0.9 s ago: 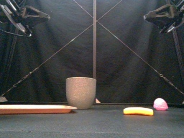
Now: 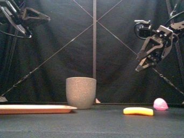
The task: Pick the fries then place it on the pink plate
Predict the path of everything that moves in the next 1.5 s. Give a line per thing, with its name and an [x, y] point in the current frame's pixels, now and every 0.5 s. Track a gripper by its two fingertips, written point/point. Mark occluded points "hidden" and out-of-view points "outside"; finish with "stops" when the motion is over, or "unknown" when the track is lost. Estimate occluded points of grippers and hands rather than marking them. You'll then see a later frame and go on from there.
left gripper: [50, 19]/[49, 20] [50, 20]/[49, 22] [50, 21]/[49, 23] [50, 24]/[49, 25]
right gripper: [137, 59]/[137, 70] [152, 72]/[147, 80] [149, 95]/[150, 91] [148, 101]/[145, 97]

